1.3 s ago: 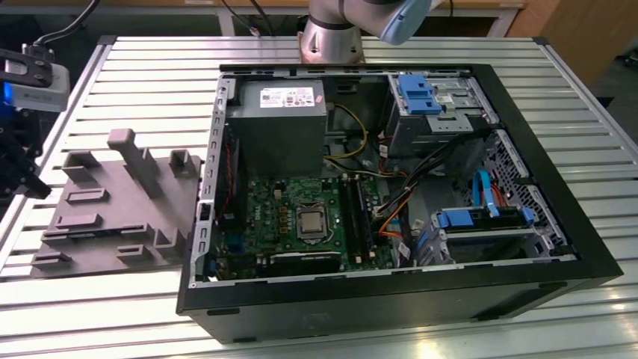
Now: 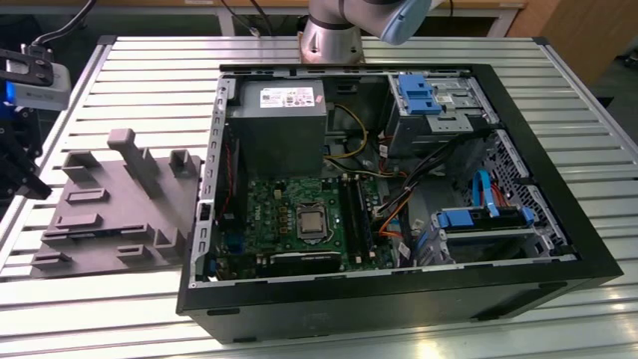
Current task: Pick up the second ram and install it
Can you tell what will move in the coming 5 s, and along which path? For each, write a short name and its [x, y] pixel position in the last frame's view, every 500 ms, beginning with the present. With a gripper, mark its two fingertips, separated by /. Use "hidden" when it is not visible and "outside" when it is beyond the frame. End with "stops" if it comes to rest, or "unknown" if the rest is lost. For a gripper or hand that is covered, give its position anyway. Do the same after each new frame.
gripper: [43, 196]/[43, 196] [44, 197]/[44, 197] [45, 197]/[44, 198] [45, 198]/[45, 198] [46, 198]/[45, 199] [46, 199]/[46, 199] [47, 199]/[46, 200] [47, 200]/[47, 200] [48, 200]/[48, 201] [53, 205]/[53, 206] [54, 206]/[54, 206]

